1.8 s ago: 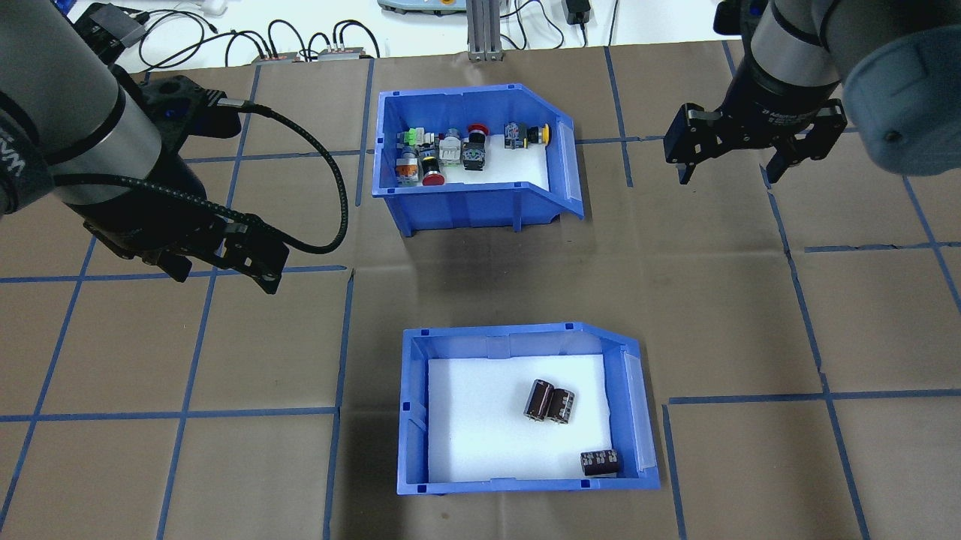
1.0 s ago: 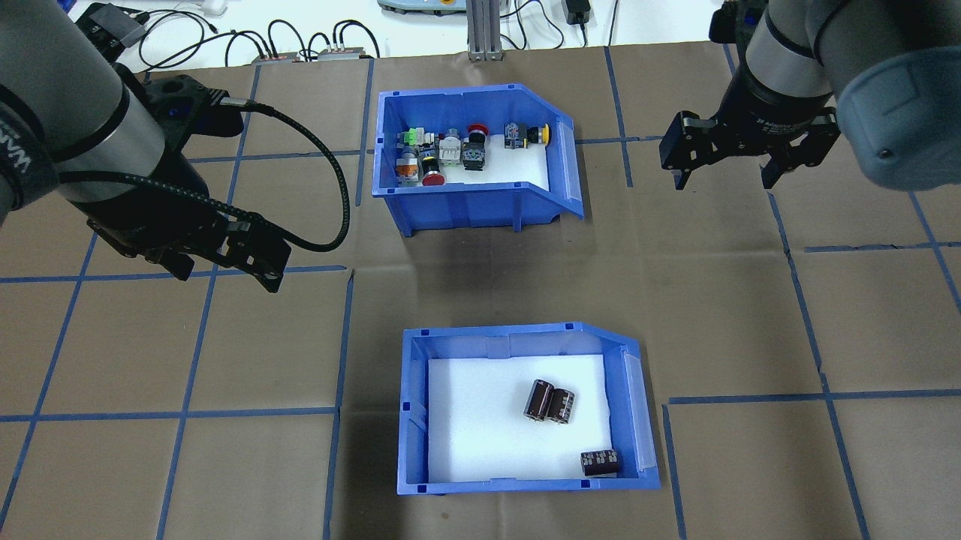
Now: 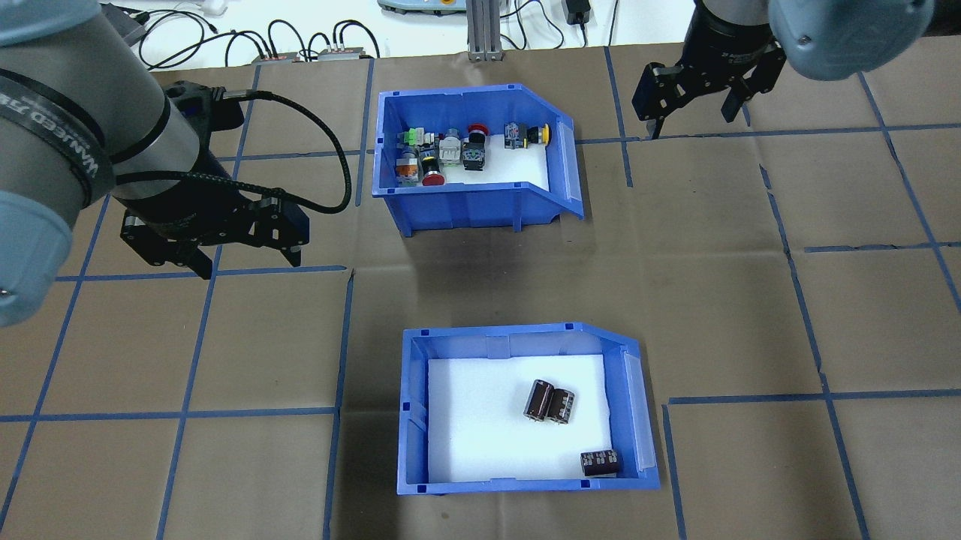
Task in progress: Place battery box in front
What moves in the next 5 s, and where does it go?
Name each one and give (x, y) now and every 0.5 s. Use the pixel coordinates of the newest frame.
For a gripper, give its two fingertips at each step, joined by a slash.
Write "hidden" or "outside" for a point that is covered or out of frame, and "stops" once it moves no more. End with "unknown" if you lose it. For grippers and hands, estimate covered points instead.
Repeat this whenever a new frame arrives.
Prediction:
blue bin with black batteries: (526, 408) (526, 408) (526, 408) (526, 408) (526, 408) (526, 408) (526, 407) (518, 398) (485, 361) (433, 285) (430, 197)
blue bin with colorful push buttons: (476, 159) (476, 159) (476, 159) (476, 159) (476, 159) (476, 159) (476, 159) (488, 152) (555, 134) (691, 128) (765, 168)
robot's left gripper: (214, 273)/(294, 262) (252, 355)/(315, 301) (325, 455)/(364, 378) (416, 522)/(435, 440) (481, 519)/(486, 441) (496, 519)/(501, 454) (508, 484)/(508, 484) (513, 473)/(513, 473) (483, 437)/(483, 437) (418, 354)/(418, 354) (422, 253)/(422, 252)
robot's right gripper: (653, 134)/(722, 118) (564, 126)/(608, 87) (485, 143)/(502, 91) (445, 184)/(448, 134) (441, 221)/(441, 174) (457, 221)/(457, 196) (464, 204)/(464, 202) (475, 192)/(475, 190) (554, 161)/(554, 159) (689, 161)/(688, 159) (768, 209)/(768, 207)

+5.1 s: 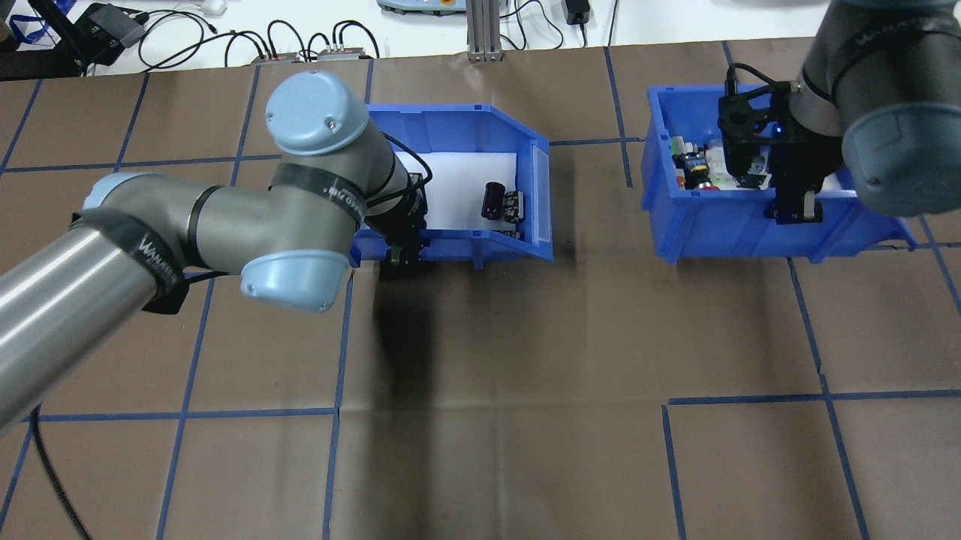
blue bin with black batteries: (432, 185) (479, 147) (496, 145) (499, 156) stops
blue bin with colorful push buttons: (772, 174) (785, 212) (793, 219) (793, 220) (790, 227) (747, 268) (671, 295) (598, 321) (560, 340) (550, 348) (550, 348)
robot's left gripper: (428, 242)/(428, 241) (477, 198)/(477, 196) (493, 200)/(495, 187) (490, 208)/(494, 171) (480, 176)/(487, 133) (382, 151)/(429, 103) (286, 157)/(370, 134) (219, 160)/(311, 167) (213, 195)/(297, 205) (227, 211)/(309, 218) (230, 217)/(312, 223)
robot's right gripper: (773, 218)/(772, 216) (791, 268)/(791, 266) (800, 274)/(800, 272) (798, 275)/(797, 273) (793, 291)/(792, 288) (750, 328)/(749, 325) (663, 358)/(663, 354) (585, 392)/(585, 387) (540, 437)/(538, 378) (530, 435)/(531, 366) (548, 385)/(556, 312)

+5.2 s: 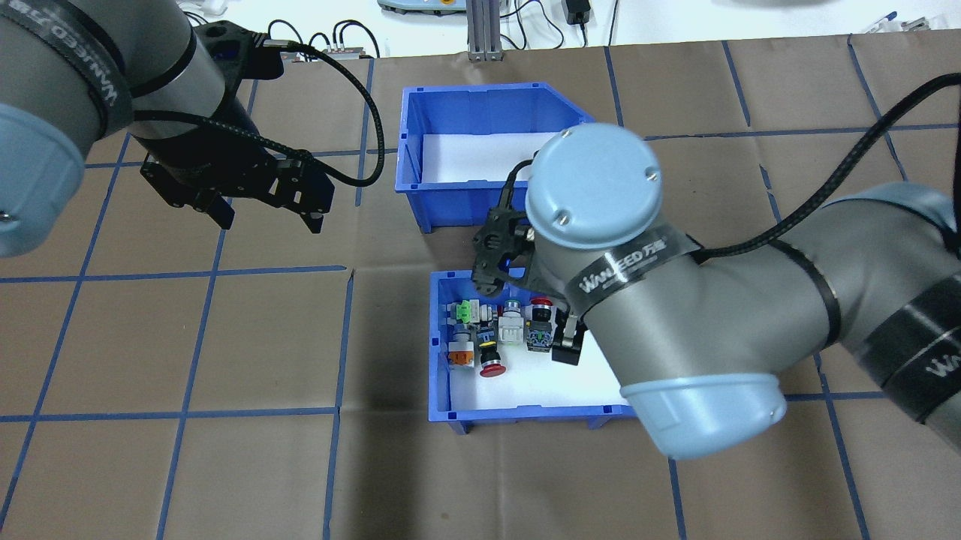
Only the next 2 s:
robot's right gripper: (568, 342)/(584, 271) (630, 233)/(681, 182) (658, 153)/(734, 134) (669, 159)/(749, 158) (666, 167)/(746, 170)

